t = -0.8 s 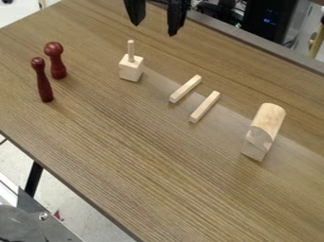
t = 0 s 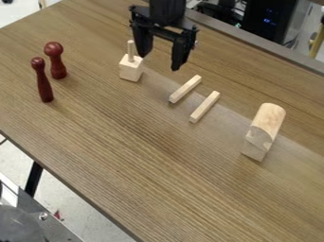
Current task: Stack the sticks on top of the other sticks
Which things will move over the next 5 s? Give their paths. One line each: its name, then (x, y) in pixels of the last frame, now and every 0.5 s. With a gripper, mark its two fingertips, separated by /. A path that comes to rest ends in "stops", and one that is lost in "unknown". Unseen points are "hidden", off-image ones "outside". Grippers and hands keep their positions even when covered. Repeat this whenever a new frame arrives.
light wooden stick: (185, 89) (185, 89) (185, 89) (185, 89) (183, 87) (182, 88) (181, 86) (189, 93) (195, 92) (198, 95) (202, 98)
black robot gripper: (143, 57)/(175, 70) (150, 67)/(181, 82) (155, 78)/(185, 93) (158, 87)/(183, 101) (167, 91)/(180, 99) (170, 94)/(179, 99) (169, 93)/(178, 98) (176, 99)/(187, 105) (182, 99)/(192, 104) (186, 101)/(196, 107) (190, 104)/(200, 110)

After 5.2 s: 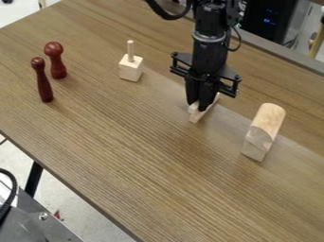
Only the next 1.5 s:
black robot gripper: (191, 105)/(201, 111) (193, 105)/(203, 111) (194, 106)/(204, 112) (185, 107)/(212, 120)

